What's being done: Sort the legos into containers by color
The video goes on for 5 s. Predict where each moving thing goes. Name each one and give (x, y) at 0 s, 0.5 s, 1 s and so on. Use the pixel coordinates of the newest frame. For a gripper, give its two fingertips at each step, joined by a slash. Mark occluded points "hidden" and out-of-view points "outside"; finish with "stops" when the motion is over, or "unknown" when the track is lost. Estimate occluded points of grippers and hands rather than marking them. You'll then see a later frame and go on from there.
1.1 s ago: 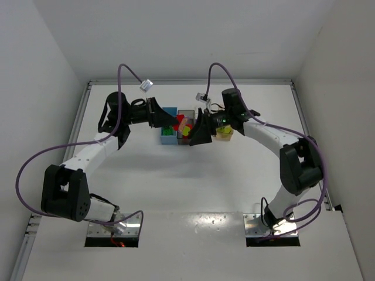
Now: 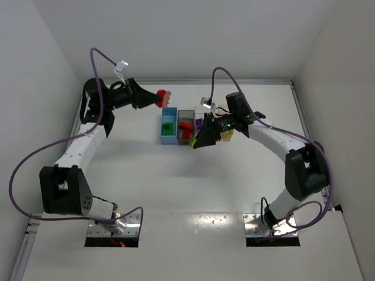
red lego brick: (161, 98) (159, 101) (161, 109) (167, 116) (176, 124) (178, 126) (174, 117) (170, 108) (175, 115) (180, 118) (185, 120)
purple lego with orange pattern: (166, 100) (164, 102) (166, 111) (172, 117) (181, 126) (182, 129) (184, 135) (195, 134) (206, 122) (206, 115) (206, 115)
lime green lego brick: (193, 142) (213, 131) (223, 125) stops
robot's left gripper: (161, 97)/(162, 98) (159, 101)/(163, 103) (159, 108)/(163, 109) (167, 114)/(170, 116) (176, 122)/(176, 124) (179, 125)/(179, 127) (179, 125)/(179, 127) (170, 92)/(173, 95) (173, 118)/(178, 118) (179, 117)/(185, 118) (183, 120)/(188, 120)
robot's right gripper: (194, 145)/(193, 142) (218, 123)/(222, 120) (221, 120)/(230, 116) (208, 112)/(215, 106) (194, 125)/(193, 119) (183, 128)/(181, 122) (181, 131)/(180, 128) (195, 145)/(196, 141) (204, 113)/(209, 110) (203, 114)/(208, 112) (202, 110)/(209, 107)

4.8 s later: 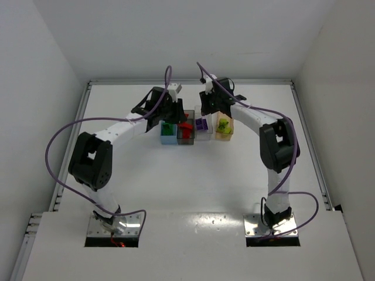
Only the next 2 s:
red lego brick: (183, 119) (187, 124) (187, 128) stops
robot's left gripper: (181, 118)/(186, 119) (185, 121)/(190, 122) (183, 120)/(194, 122) (158, 96)/(178, 102) (128, 128)/(148, 132)
robot's right gripper: (203, 110)/(208, 107) (200, 111)/(210, 107) (203, 103)/(215, 99) (233, 101)/(247, 97) (245, 132)/(262, 127)

